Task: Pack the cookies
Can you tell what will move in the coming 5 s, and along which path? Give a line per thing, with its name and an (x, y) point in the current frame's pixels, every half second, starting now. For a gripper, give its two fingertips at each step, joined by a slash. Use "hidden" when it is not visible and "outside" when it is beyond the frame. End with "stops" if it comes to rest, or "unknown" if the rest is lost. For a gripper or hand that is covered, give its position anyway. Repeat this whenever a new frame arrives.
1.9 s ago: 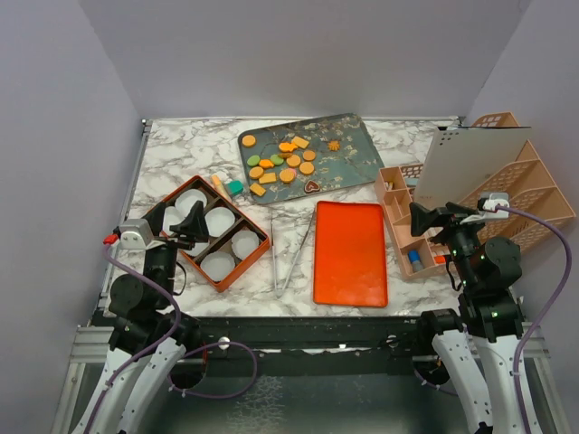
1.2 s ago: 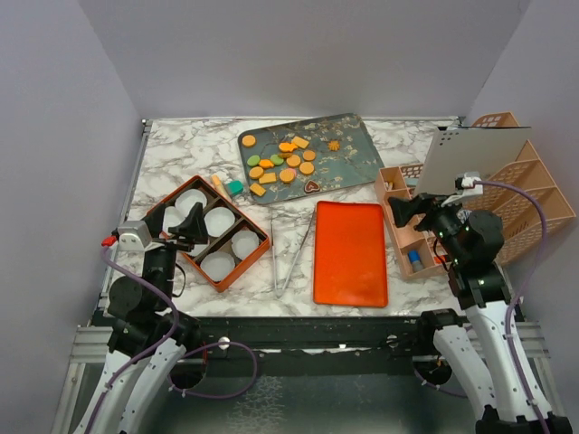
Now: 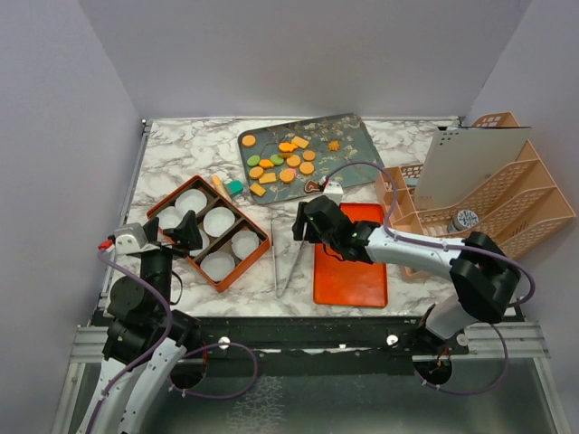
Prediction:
metal tongs: (286, 250) (286, 250) (289, 250) (296, 248) (299, 242) (297, 241) (292, 237) (286, 234) (278, 230) (276, 227) (275, 226)
robot's left gripper: (157, 216)/(192, 210) (156, 217)/(190, 211) (157, 217)/(190, 211) (166, 216)/(198, 209) (212, 216)/(238, 213) (248, 216)/(267, 212) (265, 224)/(277, 220) (272, 224)/(275, 222) (262, 224)/(265, 221) (258, 220)/(259, 216) (258, 221)/(259, 217)
robot's right gripper: (294, 227)/(314, 228) (296, 241)/(309, 243) (302, 241)/(303, 241) (311, 238)/(312, 238) (310, 227)/(310, 227) (306, 226)/(306, 226) (302, 223)/(302, 223) (294, 219)/(295, 219) (278, 222)/(303, 215) (278, 241)/(300, 225) (268, 245)/(289, 226)

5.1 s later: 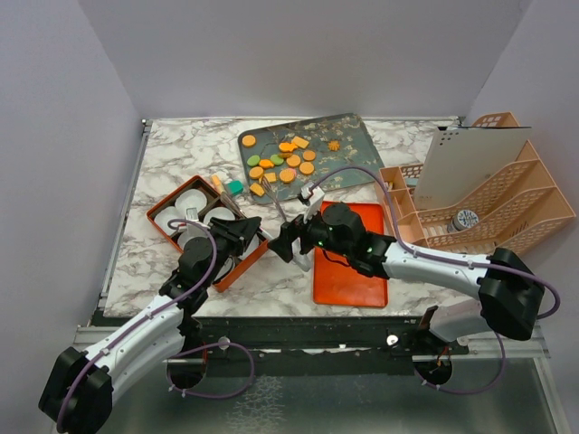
metal tongs: (275, 226) (275, 226) (275, 225) (275, 231) (277, 231) (278, 234) (276, 244) (276, 240) (275, 237) (275, 238) (284, 225)
robot's left gripper: (258, 221)/(259, 217) (259, 221)/(259, 217) (259, 221)/(260, 217) (258, 229)/(260, 219) (257, 227)/(260, 214) (259, 225)/(263, 210) (260, 225)/(265, 211) (263, 220)/(264, 212) (262, 223)/(262, 214) (263, 224)/(263, 214) (251, 233)/(254, 216)
robot's right gripper: (268, 244)/(289, 226) (263, 244)/(286, 227) (263, 243)/(284, 228) (269, 241)/(282, 230) (272, 242)/(282, 231) (272, 250)/(280, 240) (269, 255)/(275, 245) (267, 255)/(276, 241) (261, 253)/(275, 237) (262, 249)/(272, 238) (275, 237)/(284, 227)

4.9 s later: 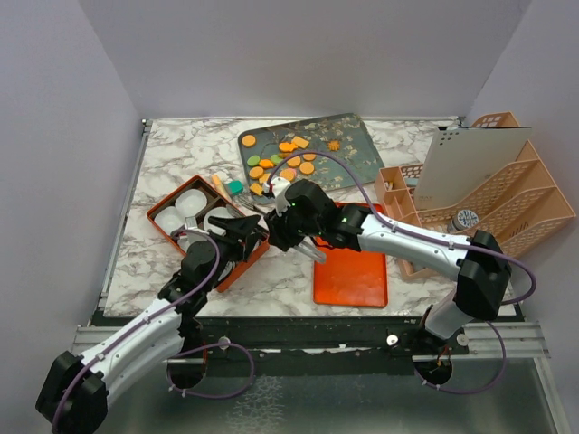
metal tongs: (280, 230) (299, 208) (304, 209) (312, 201) (327, 191) (328, 186) (328, 186) (322, 186) (312, 185) (261, 194) (227, 215)
round orange cookie: (307, 168) hidden hidden (307, 168) (307, 168) (307, 168) (311, 166) (302, 165) (285, 165) (224, 174) (186, 200)
robot's left gripper: (257, 232)/(258, 215) (206, 210)/(221, 196) (211, 209)/(240, 199) (202, 189)/(238, 187) (191, 197)/(227, 195) (186, 196)/(222, 193) (185, 196)/(221, 194) (182, 196)/(219, 193) (177, 196)/(214, 192) (164, 199)/(200, 191) (157, 201)/(193, 190)
robot's right gripper: (270, 240)/(279, 230) (291, 212)/(300, 206) (295, 217)/(301, 212) (307, 205)/(319, 200) (319, 198)/(334, 194) (321, 193)/(336, 189) (321, 193)/(333, 189) (323, 190)/(334, 187) (309, 191)/(320, 186) (251, 207)/(260, 199) (220, 229)/(228, 220)

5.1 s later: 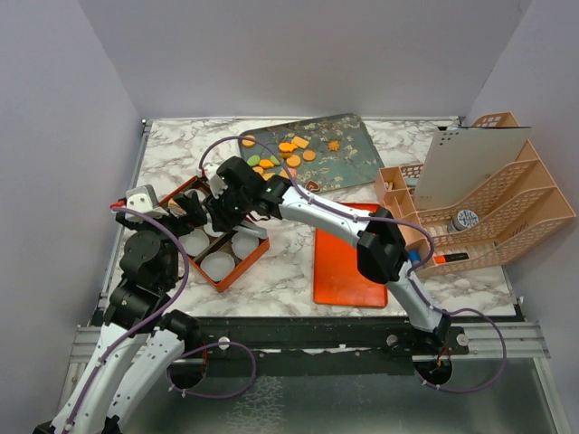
metal tongs: (218, 221) (220, 219) (258, 212) (282, 239) (285, 247) (286, 251) (288, 250) (303, 235) (326, 220) (330, 216) (338, 213)
orange box with white paper cups: (208, 233) (208, 233) (208, 233) (208, 233) (208, 233) (208, 233) (208, 233) (208, 233) (208, 233) (218, 235) (243, 239)
round orange cookie: (175, 207) (178, 202) (219, 188) (242, 223) (245, 232) (247, 236) (249, 242) (249, 244) hidden (249, 242) hidden
robot's left gripper: (157, 201)/(193, 190) (163, 202)/(198, 191) (198, 218)/(229, 213) (199, 220)/(230, 214) (201, 220)/(232, 215) (207, 223)/(238, 219) (215, 226)/(244, 222) (224, 236)/(251, 232) (233, 248)/(258, 246) (253, 259)/(276, 258) (302, 251)/(322, 251)
robot's right gripper: (215, 229)/(222, 220) (217, 233)/(224, 224) (255, 220)/(264, 211) (279, 252)/(288, 243) (278, 262)/(286, 252) (280, 261)/(288, 251) (279, 262)/(290, 249) (292, 240)/(306, 230) (314, 223)/(328, 217) (315, 220)/(330, 214) (326, 215)/(341, 210)

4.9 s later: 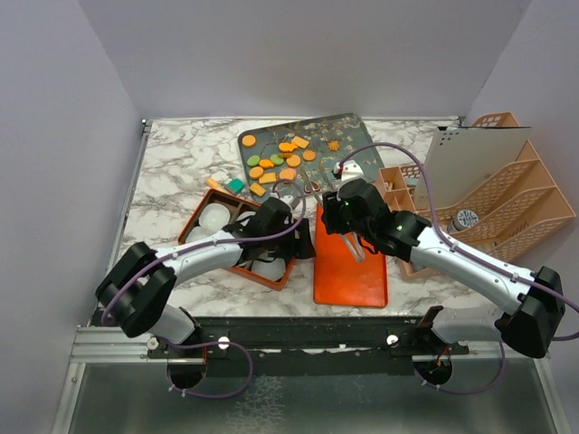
metal tongs: (337, 213) (346, 209) (339, 193) (321, 190) (313, 191) (319, 195) (324, 196) (327, 198) (323, 194) stops
orange box with white paper cups: (241, 239) (258, 241) stops
robot's left gripper: (294, 253)/(315, 253) (309, 227)/(331, 228) (232, 189)/(263, 186) (191, 198)/(226, 195) stops
robot's right gripper: (324, 216)/(339, 211) (334, 209)/(350, 205) (327, 199)/(341, 195) (310, 199)/(324, 194) (304, 199)/(319, 194) (319, 211)/(336, 206) (324, 210)/(342, 205) (320, 211)/(338, 207) (318, 207)/(334, 203) stops

